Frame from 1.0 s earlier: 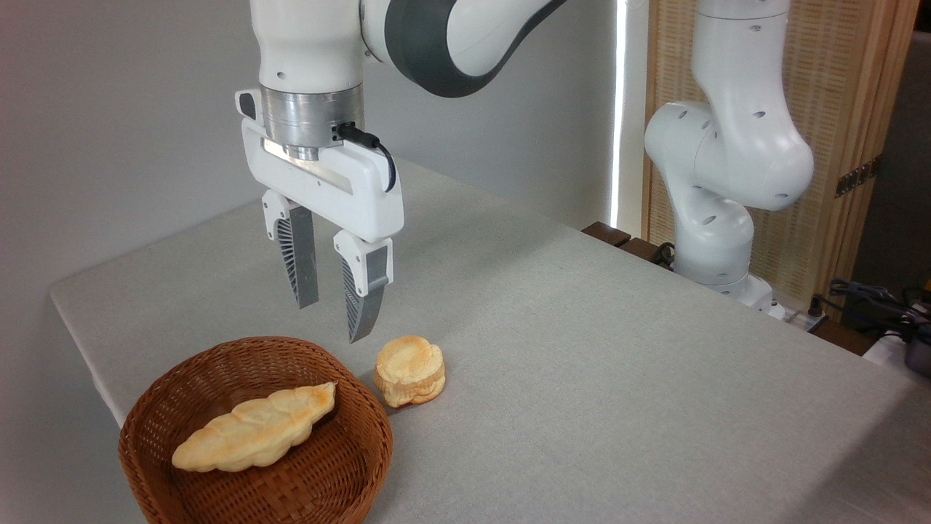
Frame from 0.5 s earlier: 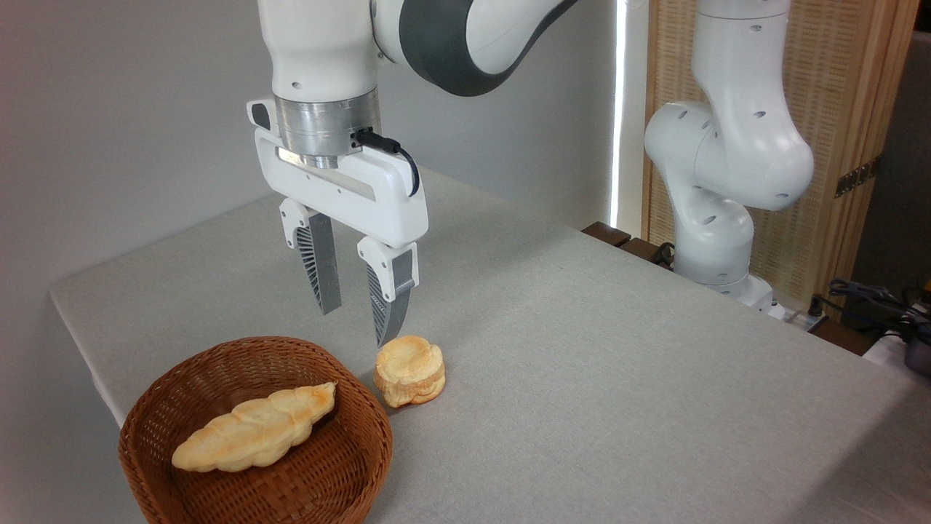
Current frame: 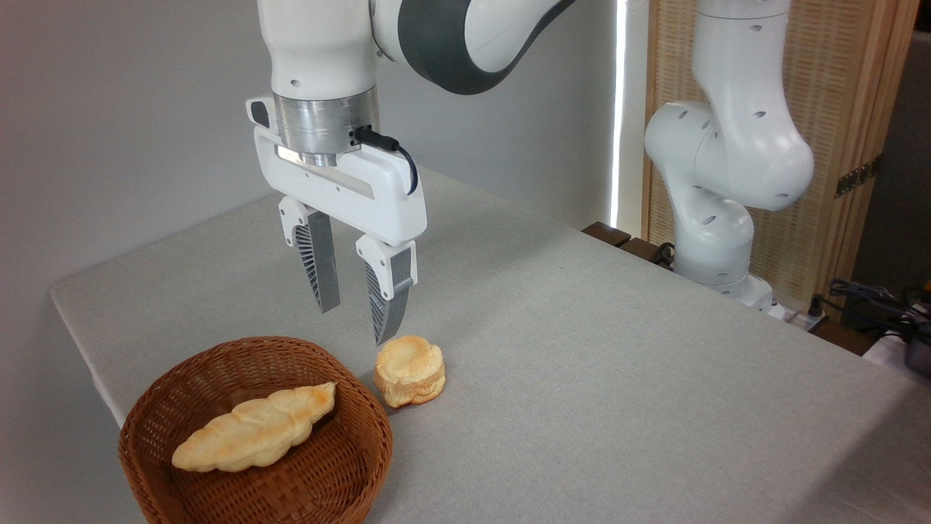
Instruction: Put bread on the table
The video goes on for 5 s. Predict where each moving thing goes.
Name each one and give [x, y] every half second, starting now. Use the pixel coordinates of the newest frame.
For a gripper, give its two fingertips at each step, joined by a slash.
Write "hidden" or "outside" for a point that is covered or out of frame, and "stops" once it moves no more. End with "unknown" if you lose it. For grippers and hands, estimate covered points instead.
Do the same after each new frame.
white robot gripper with gray fingers: [330, 309]/[384, 341] [329, 306]/[383, 338] [329, 306]/[383, 338] [318, 305]/[372, 338] [286, 335]/[333, 374] [264, 375]/[297, 421] [244, 404]/[268, 450] [238, 418]/[255, 467] [240, 421]/[255, 470] [237, 425]/[250, 463] [230, 399]/[250, 430]

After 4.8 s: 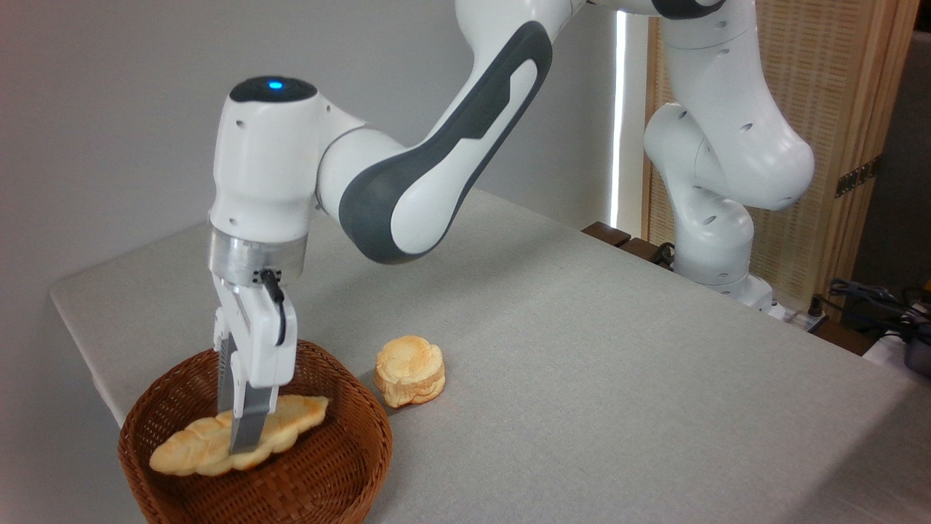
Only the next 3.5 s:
long braided bread loaf: [237, 435] [244, 384] [336, 313] [369, 308] [395, 310] [410, 322] stops
white robot gripper with gray fingers: [228, 422]/[243, 451] [233, 365]/[260, 399] [319, 295]/[349, 329] [343, 283]/[382, 314] [350, 276]/[394, 308] [329, 279]/[374, 313] [311, 289]/[358, 325] [311, 294]/[358, 330]

